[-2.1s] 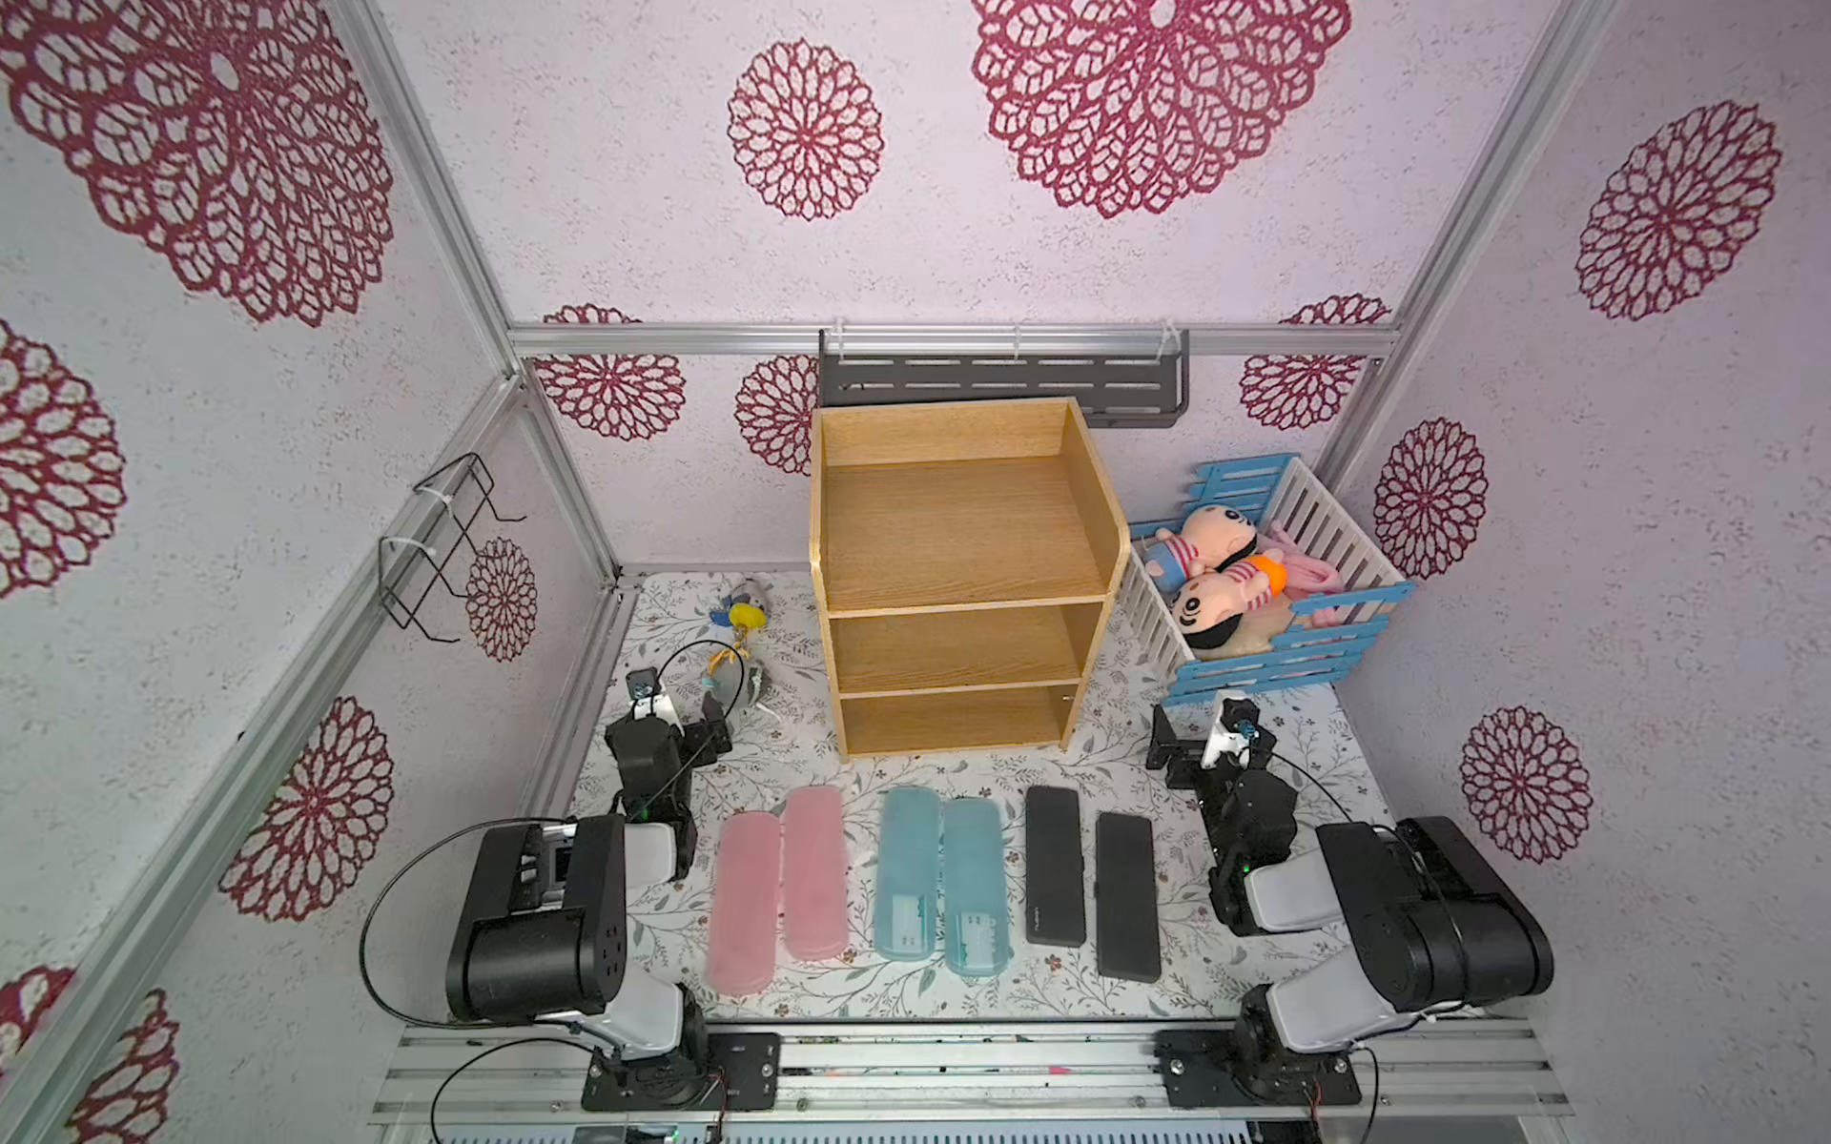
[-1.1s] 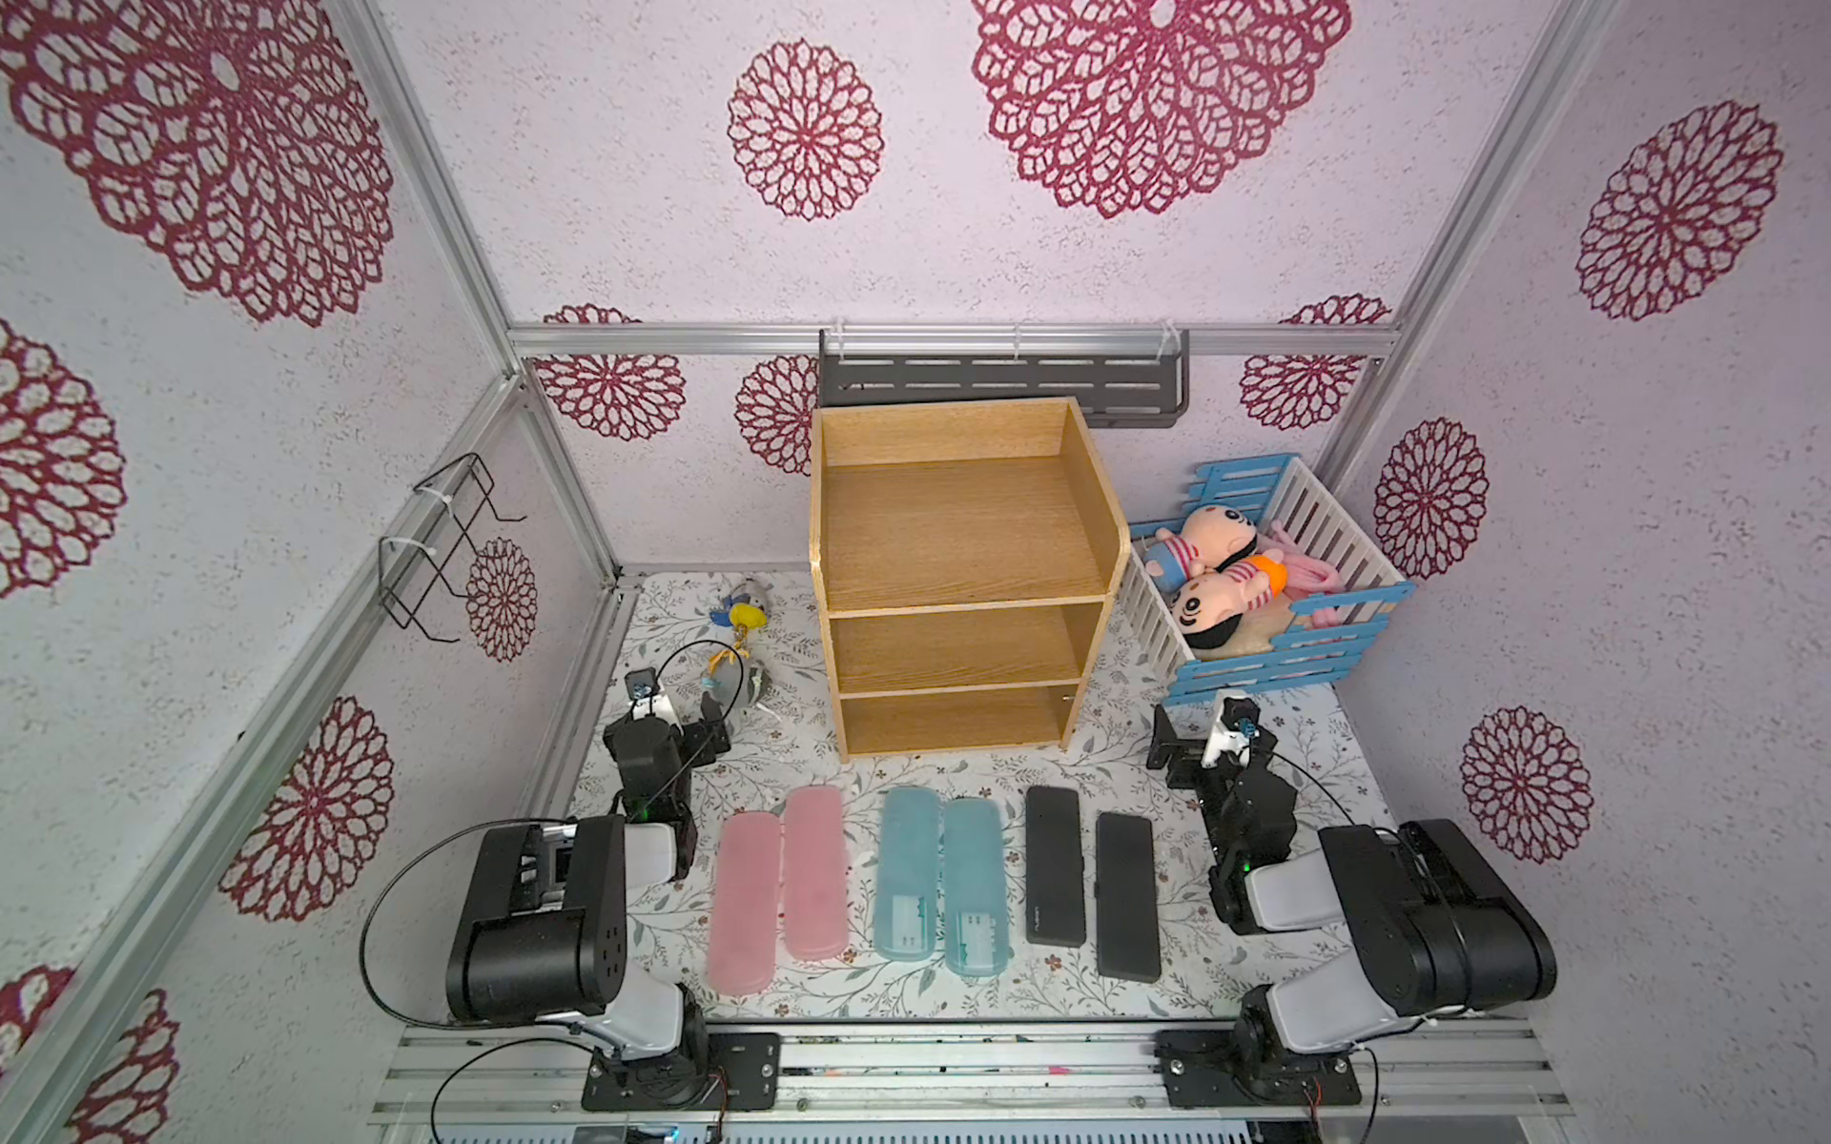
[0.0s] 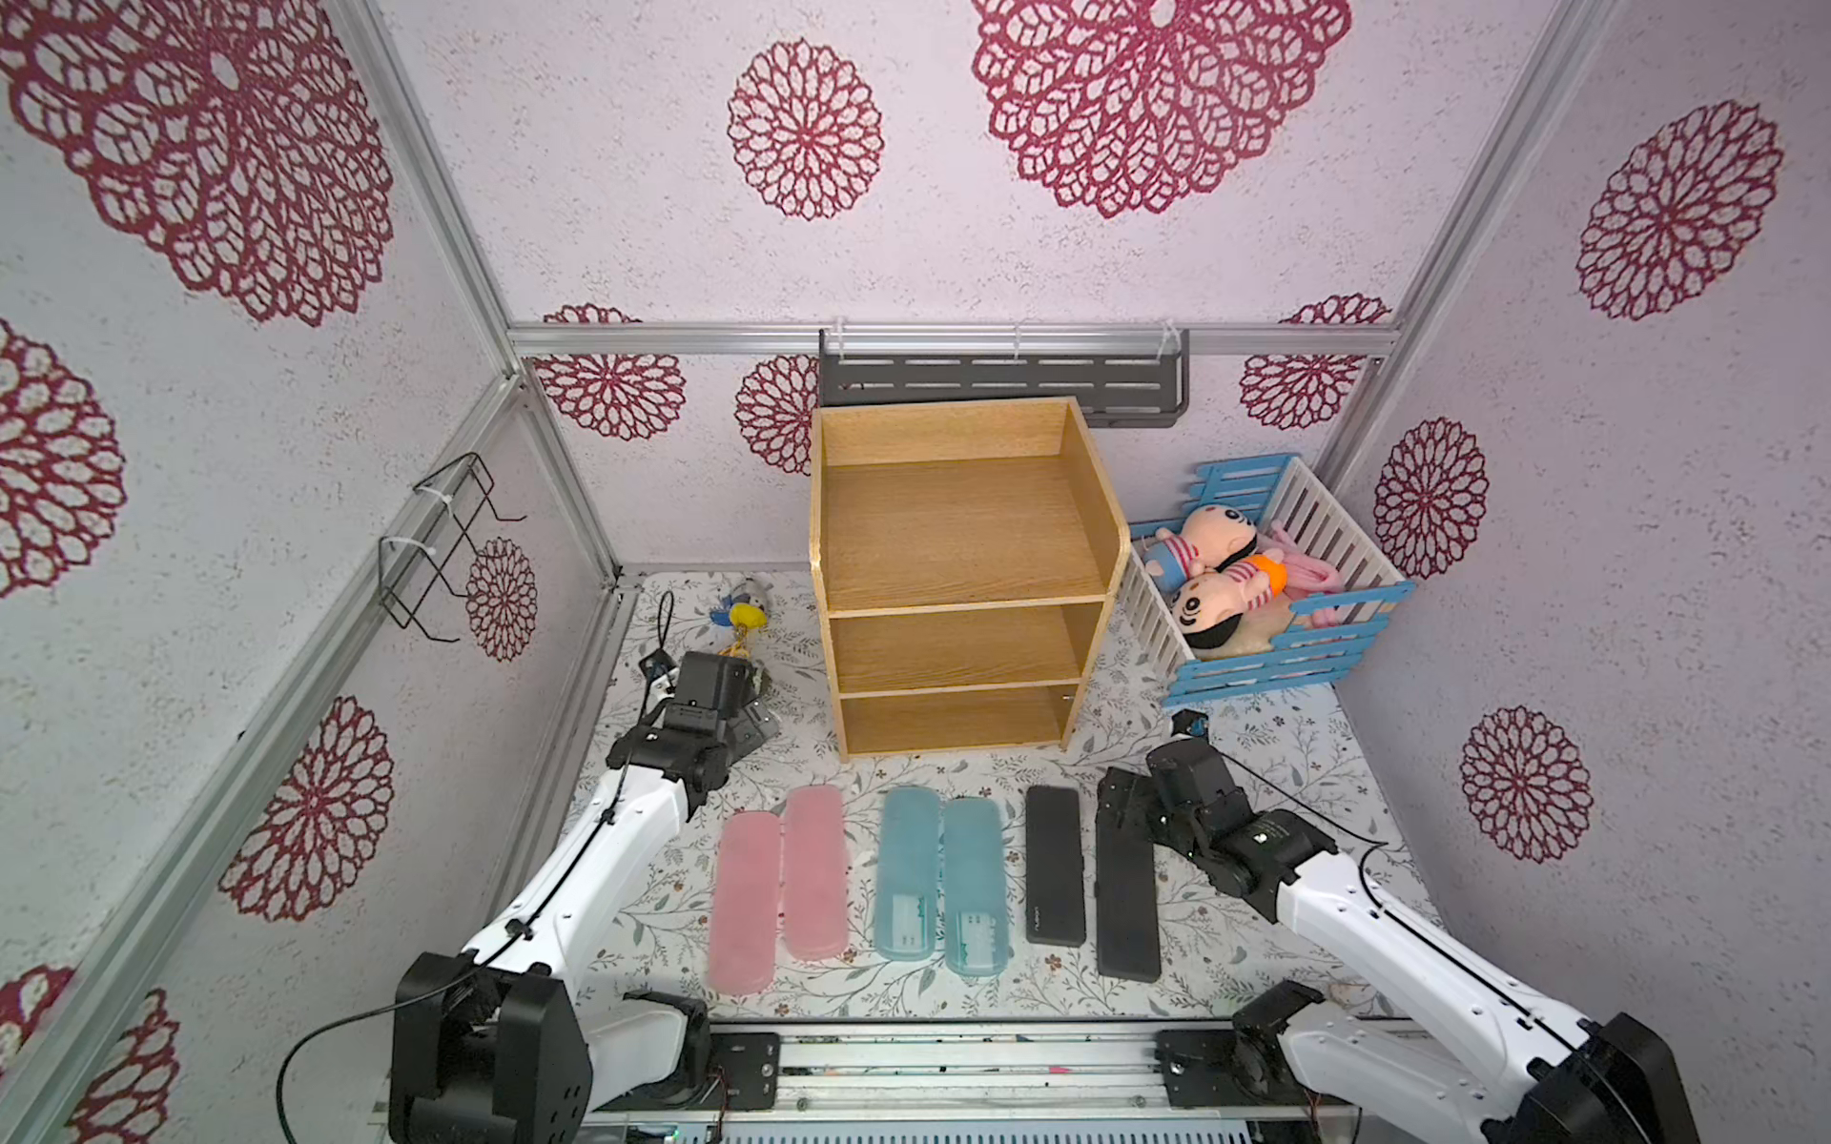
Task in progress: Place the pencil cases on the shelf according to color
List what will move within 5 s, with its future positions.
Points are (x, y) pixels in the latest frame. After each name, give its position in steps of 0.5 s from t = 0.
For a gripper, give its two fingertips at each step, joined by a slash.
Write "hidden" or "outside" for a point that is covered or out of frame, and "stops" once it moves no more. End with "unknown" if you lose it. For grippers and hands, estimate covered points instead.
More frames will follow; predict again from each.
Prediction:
black pencil case: (1127, 895) (1127, 895) (1127, 895) (1127, 895) (1127, 888) (1105, 845) (1047, 789) (1014, 630) (1007, 521) (996, 535) (996, 535)
robot's left gripper: (685, 758)/(749, 713) (719, 769)/(785, 729) (714, 769)/(780, 727) (722, 768)/(787, 727) (723, 763)/(786, 720) (727, 757)/(790, 712) (720, 722)/(783, 676) (716, 663)/(782, 617) (739, 656)/(804, 611) (744, 668)/(808, 624) (733, 707)/(804, 668)
robot's right gripper: (1100, 788)/(1170, 807) (1093, 862)/(1161, 881) (1096, 891)/(1165, 909) (1092, 892)/(1153, 907) (1097, 886)/(1156, 901) (1082, 846)/(1141, 858) (1016, 797)/(1071, 790) (970, 640)/(1033, 630) (967, 501)/(1030, 501) (953, 514)/(1028, 510) (954, 523)/(1035, 511)

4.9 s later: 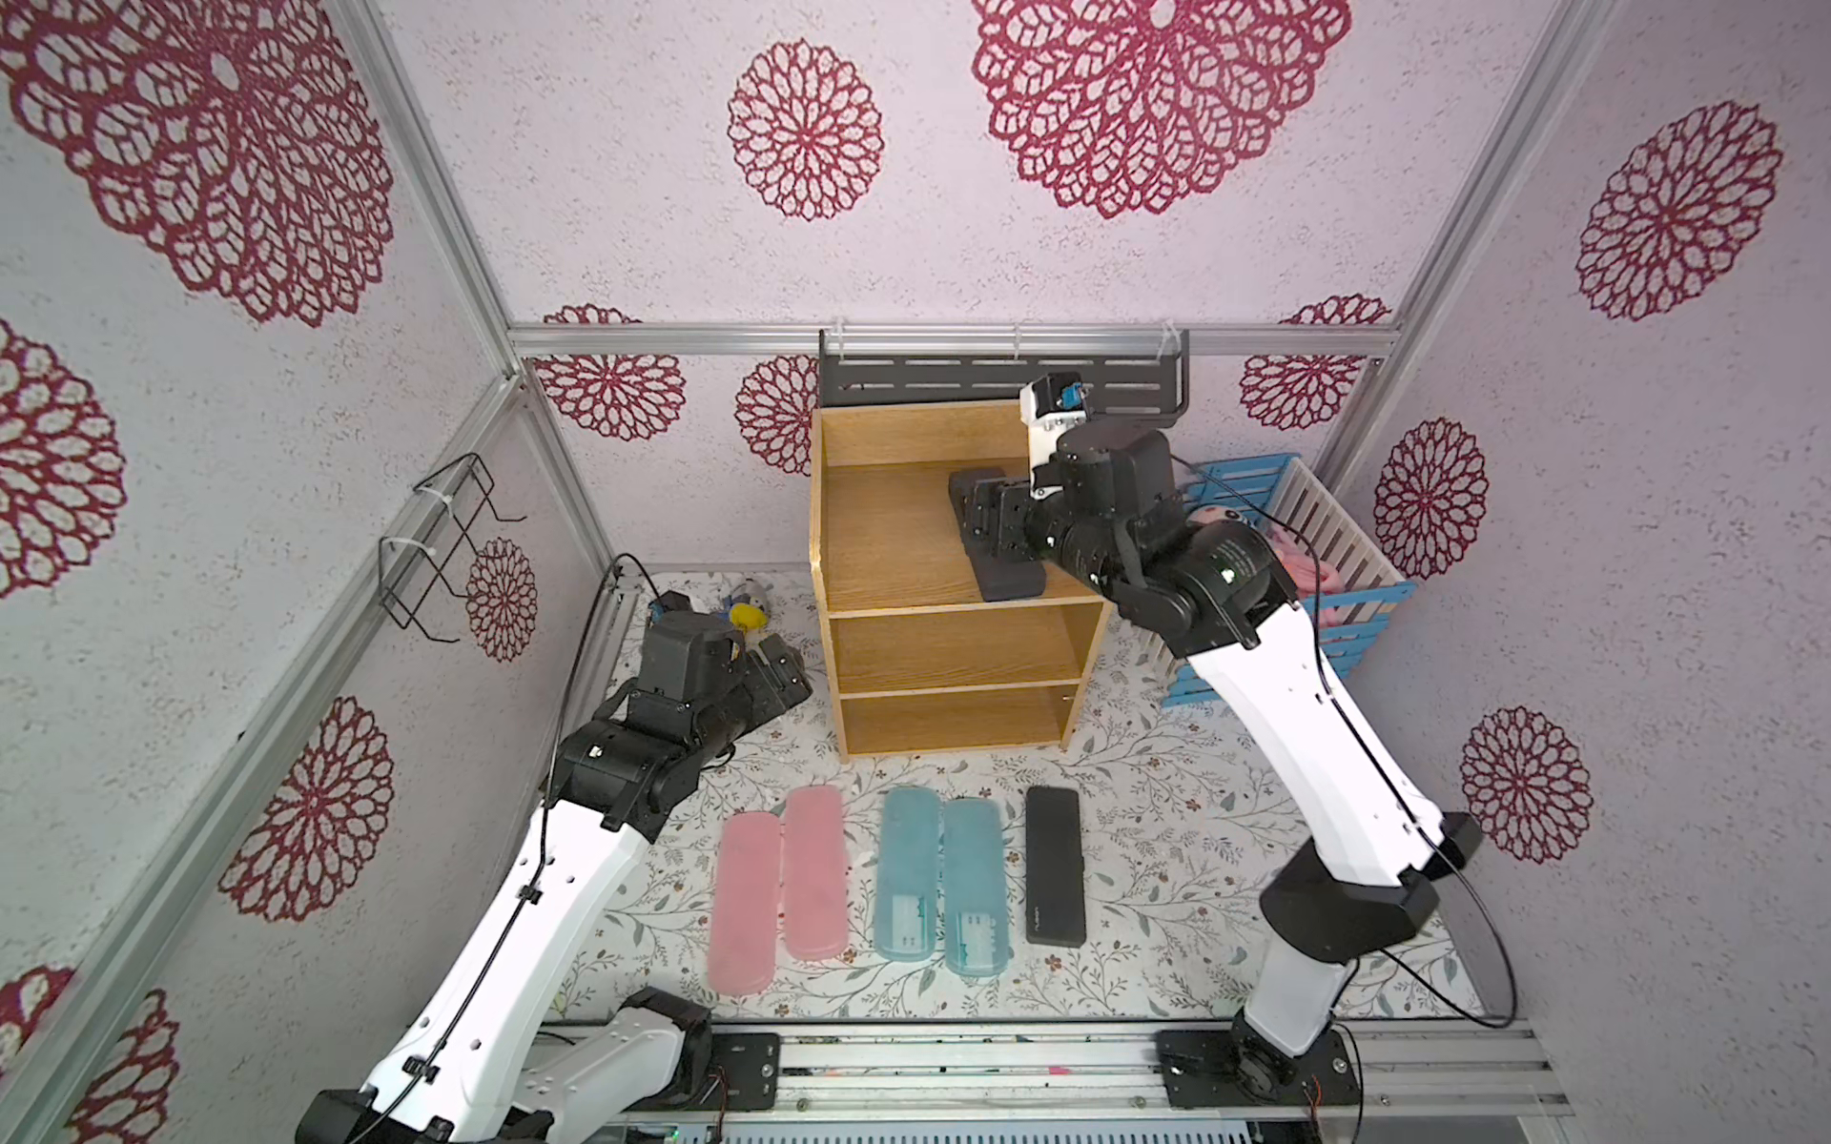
robot's left gripper: (732, 699)/(800, 657) (724, 754)/(799, 721) (702, 781)/(780, 751) (732, 798)/(803, 771) (793, 739)/(858, 712) (785, 725)/(850, 696) (786, 714)/(847, 682) (780, 721)/(842, 689) (741, 766)/(806, 731) (731, 777)/(795, 740) (721, 774)/(785, 733)
robot's right gripper: (957, 496)/(1036, 487) (987, 681)/(1059, 663) (1019, 787)/(1085, 778) (1037, 859)/(1104, 861) (1031, 890)/(1101, 888) (1037, 883)/(1107, 885) (1024, 894)/(1097, 894) (1035, 892)/(1109, 893) (1034, 917)/(1108, 917) (1036, 912)/(1089, 911) (1034, 890)/(1088, 887)

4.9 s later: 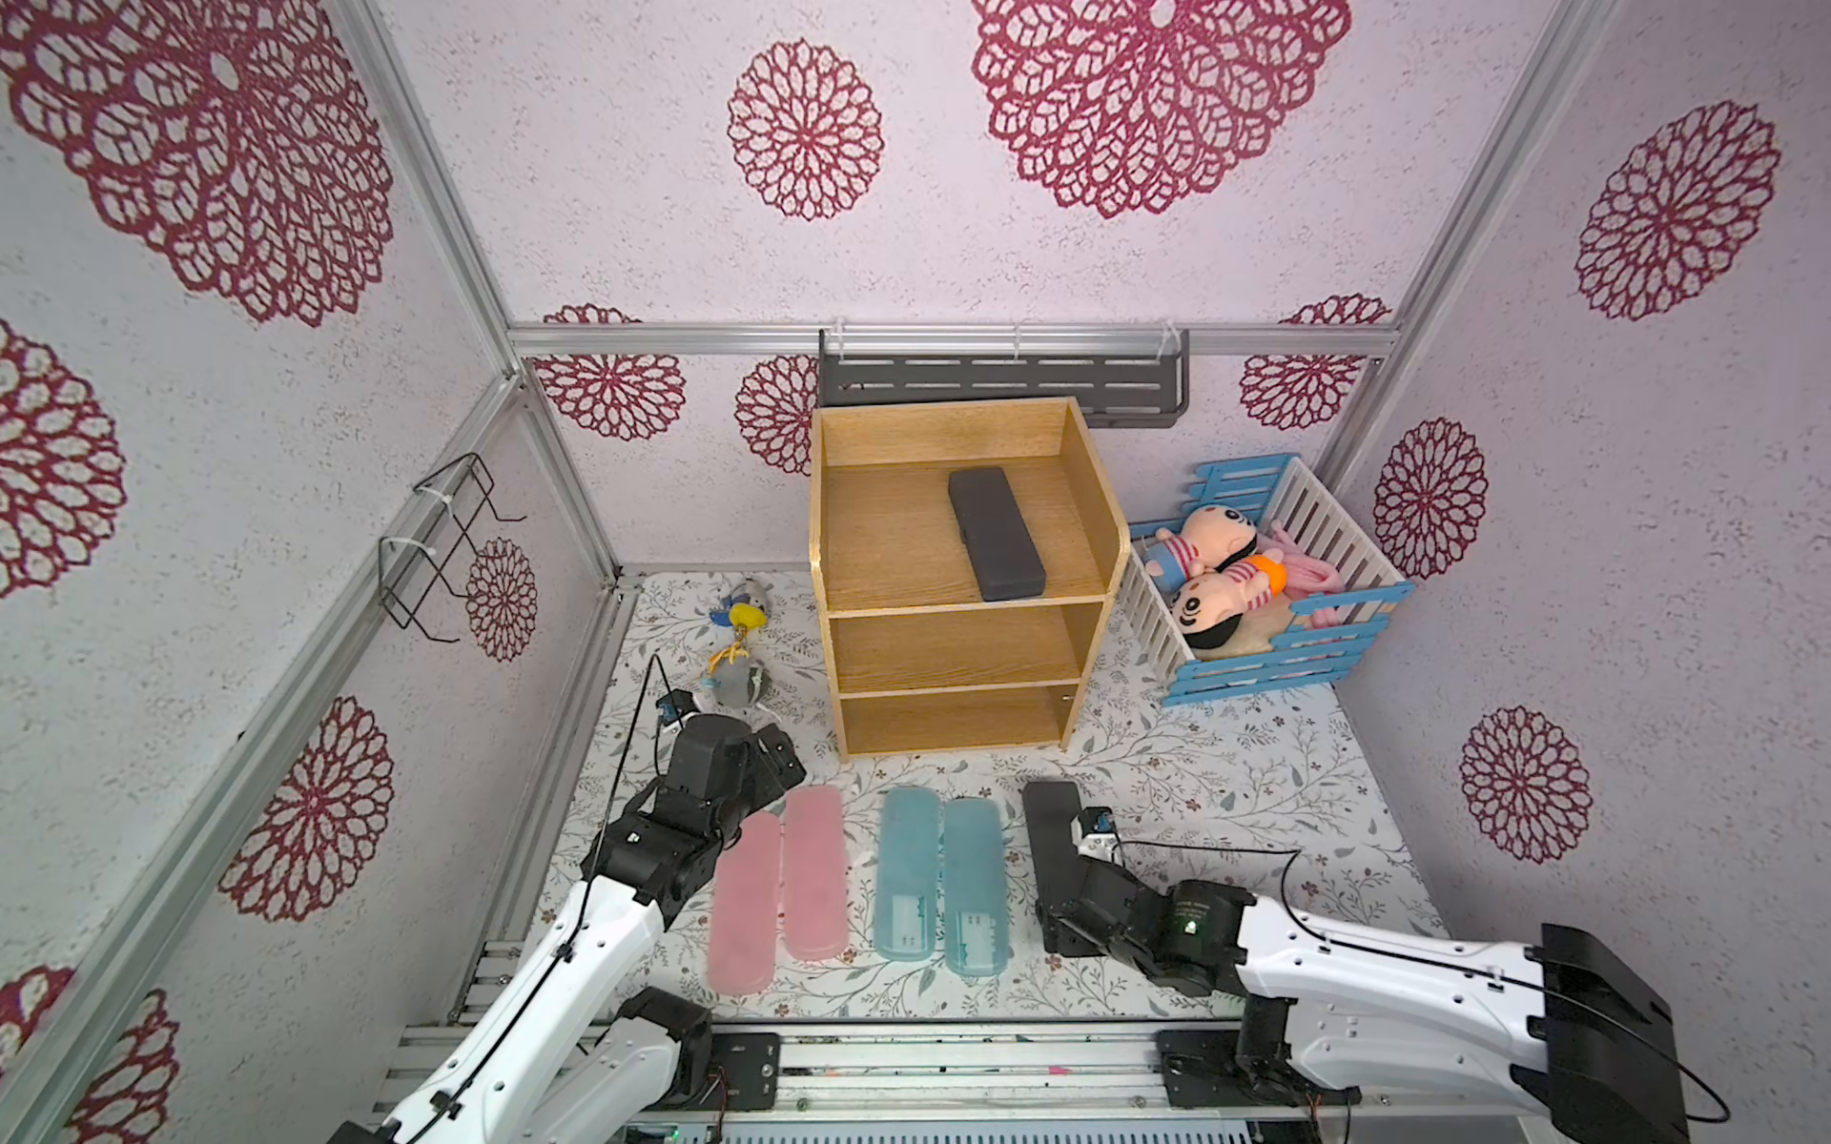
black pencil case: (1061, 867) (1015, 786) (963, 669) (912, 551) (889, 525) (887, 543) stops
robot's left gripper: (722, 779)/(787, 739) (726, 771)/(789, 730) (727, 761)/(789, 719) (752, 732)/(813, 691) (759, 735)/(821, 696) (759, 743)/(822, 706) (770, 756)/(835, 721) (772, 763)/(838, 730) (771, 783)/(834, 746) stops
robot's right gripper: (1040, 908)/(1095, 907) (1010, 852)/(1062, 841) (926, 744)/(982, 724) (895, 597)/(956, 592) (863, 560)/(924, 556) (849, 545)/(932, 539) (882, 595)/(969, 576) (1001, 773)/(1073, 759) (1001, 868)/(1073, 860) (971, 900)/(1041, 890) (943, 912)/(1015, 901)

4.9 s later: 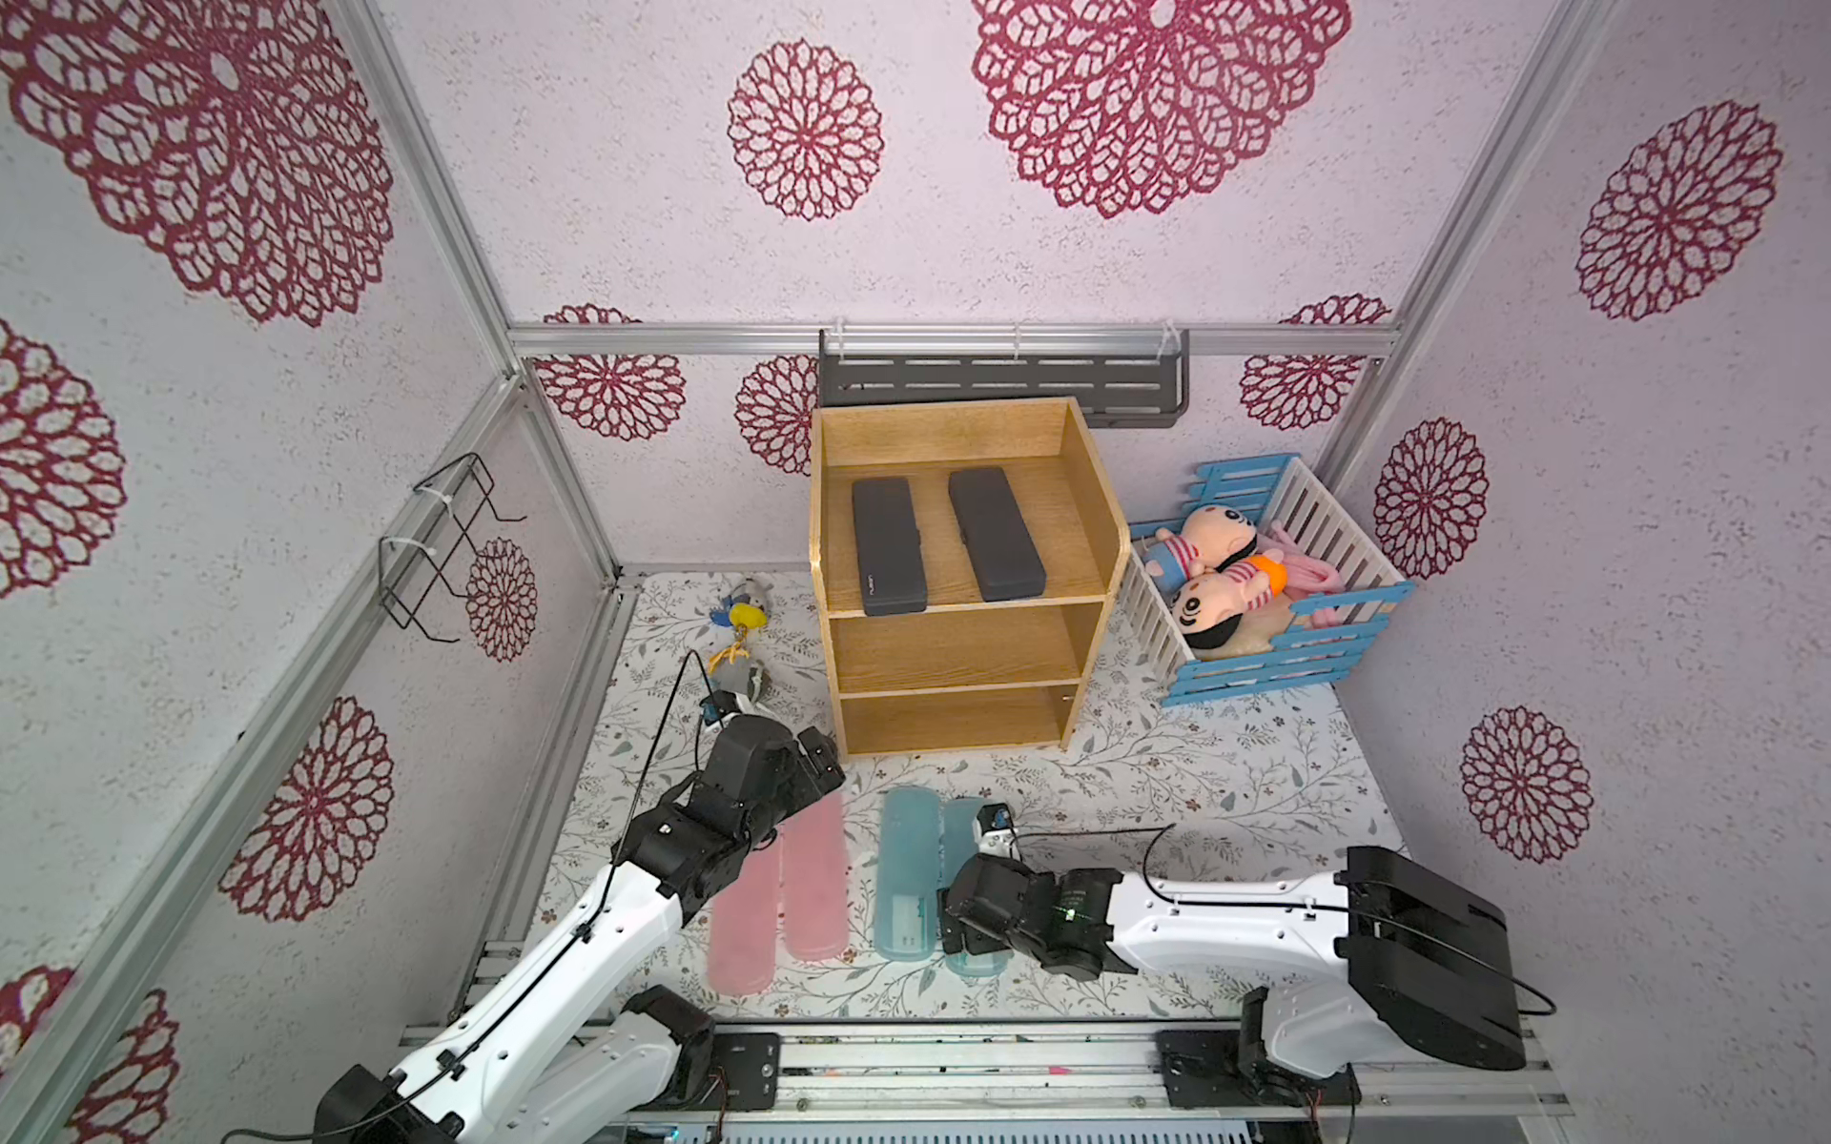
light blue pencil case: (973, 884) (980, 884) (987, 884) (993, 884) (993, 884) (1010, 855) (1020, 763) (1016, 682) (1009, 648) stops
robot's right gripper: (942, 909)/(1014, 898) (969, 916)/(1042, 905) (997, 929)/(1068, 918) (976, 952)/(1048, 933) (984, 946)/(1042, 932) (1004, 929)/(1063, 921) (1000, 832)/(1061, 828) (990, 722)/(1049, 722) (987, 690)/(1045, 690) (981, 686)/(1047, 685) (999, 681)/(1065, 681)

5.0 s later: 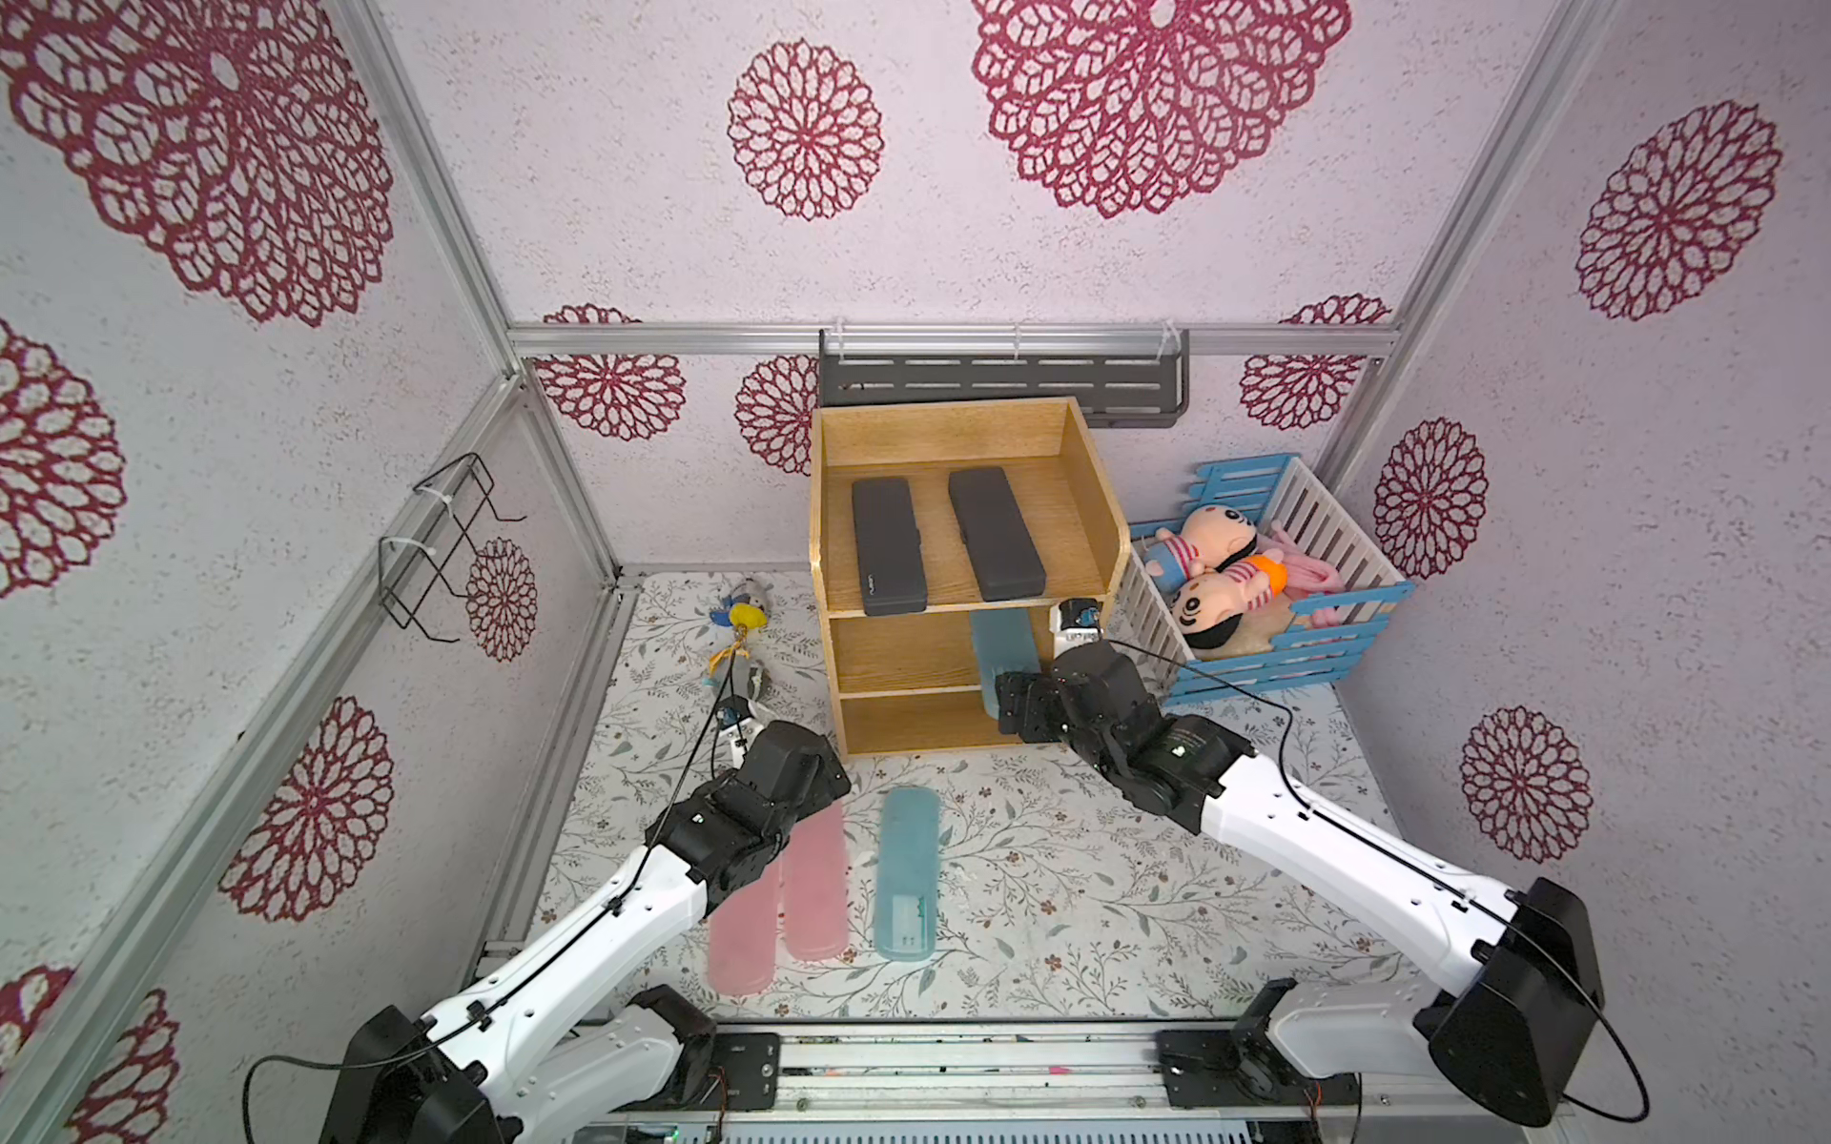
light blue pencil case: (907, 869) (907, 869) (907, 869) (907, 869) (907, 869) (908, 871) (916, 873) (938, 864) (935, 867) (938, 864) (951, 849)
robot's left gripper: (763, 789)/(830, 754) (752, 787)/(820, 751) (733, 803)/(797, 762) (732, 810)/(796, 768) (723, 821)/(783, 774) (726, 833)/(785, 785) stops
robot's right gripper: (999, 681)/(1065, 681) (1039, 727)/(1060, 726) (1001, 712)/(1023, 711) (990, 726)/(1049, 726) (926, 862)/(997, 858) (880, 902)/(952, 886) (893, 911)/(966, 896) (933, 915)/(1004, 891) (940, 927)/(1004, 890) (937, 929)/(994, 898) (957, 931)/(1011, 907)

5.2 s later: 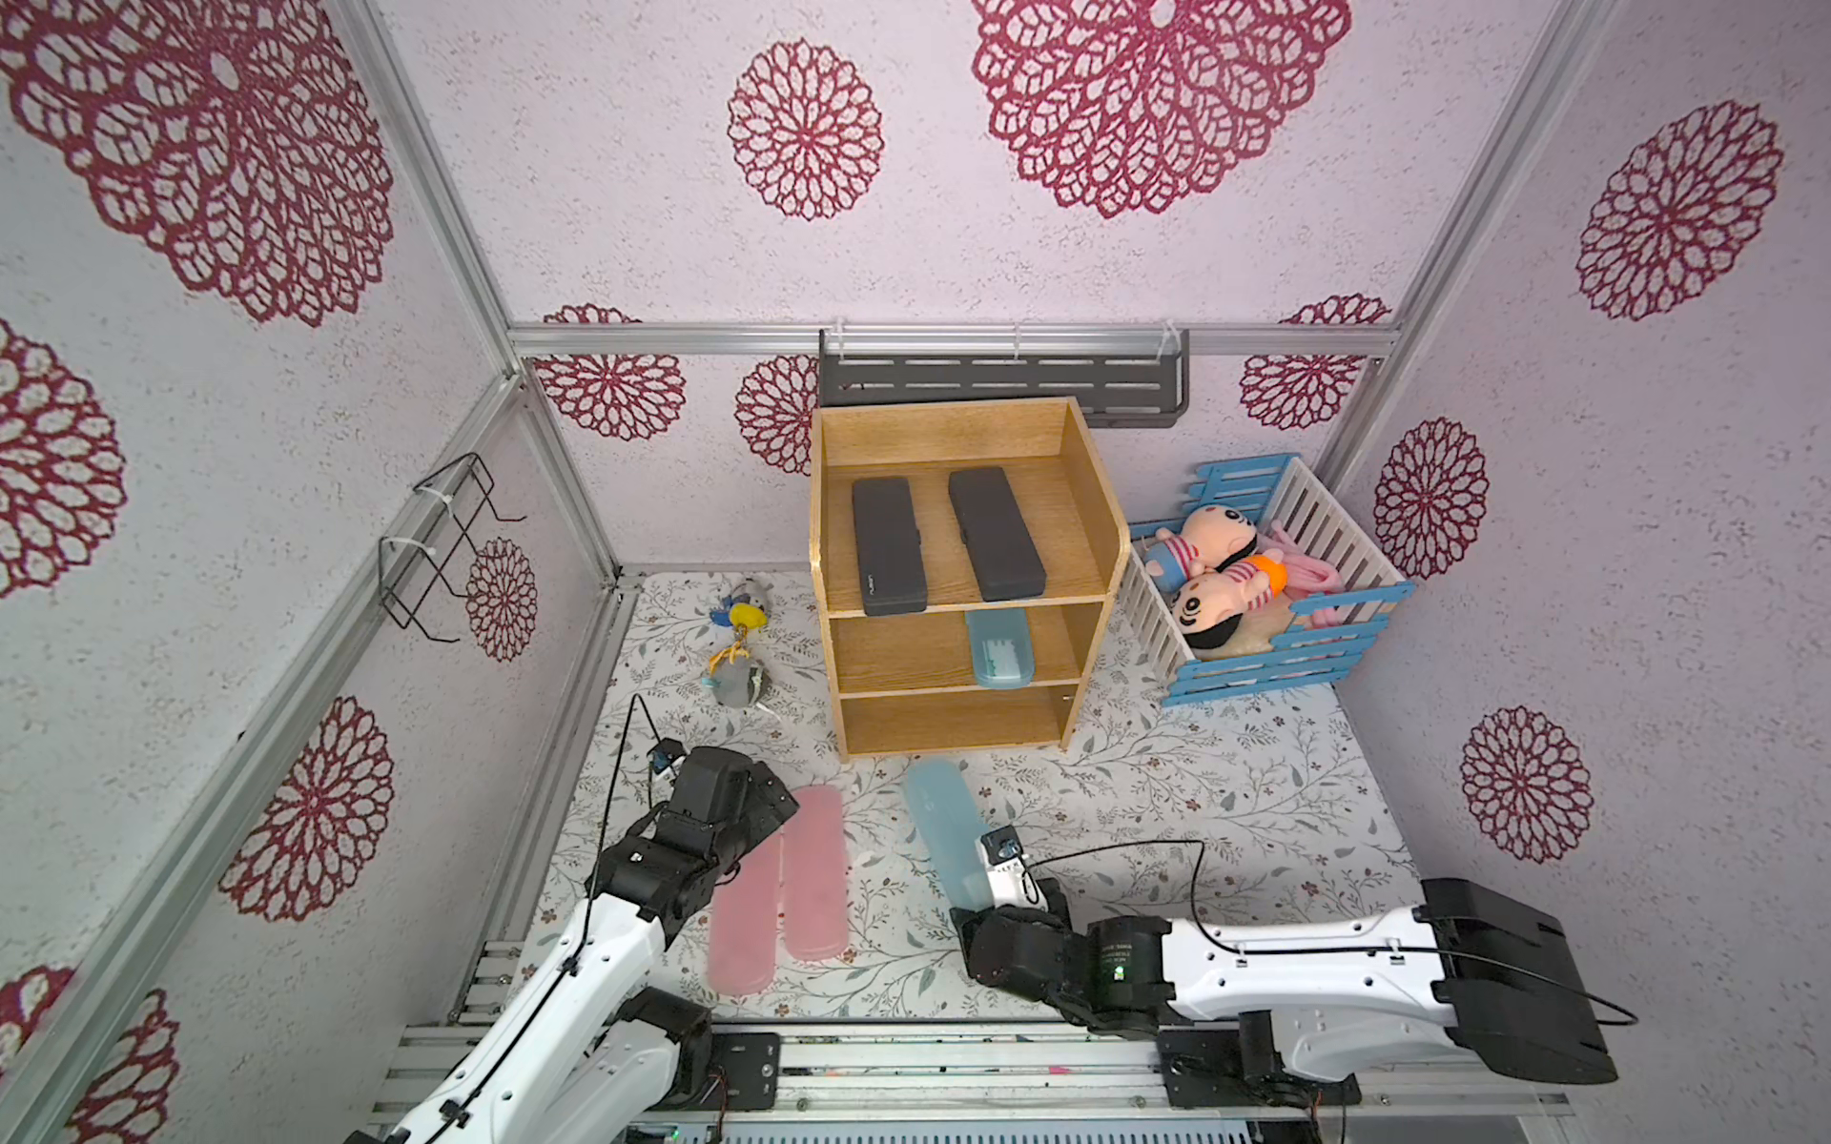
light blue pencil case: (956, 844) (935, 760) (908, 662) (902, 657) (905, 660) (897, 644) (893, 632) stops
pink pencil case: (815, 869) (815, 869) (815, 869) (815, 869) (815, 869) (815, 869) (815, 869) (849, 863) (950, 848) stops
robot's left gripper: (722, 834)/(780, 784) (720, 829)/(778, 778) (726, 823)/(784, 773) (723, 830)/(782, 782) (721, 837)/(782, 790) (751, 860)/(814, 820) (780, 870)/(844, 834) (819, 868)/(886, 842) (928, 859)/(1000, 844) (780, 891)/(853, 859) (714, 915)/(782, 870)
robot's right gripper: (955, 914)/(1012, 891) (927, 821)/(989, 807) (884, 711)/(945, 706) (887, 714)/(961, 707) (916, 750)/(959, 742) (888, 716)/(921, 710) (911, 763)/(957, 751) (959, 828)/(1024, 812) (1027, 827)/(1101, 820) (985, 848)/(1055, 824) (936, 863)/(994, 824)

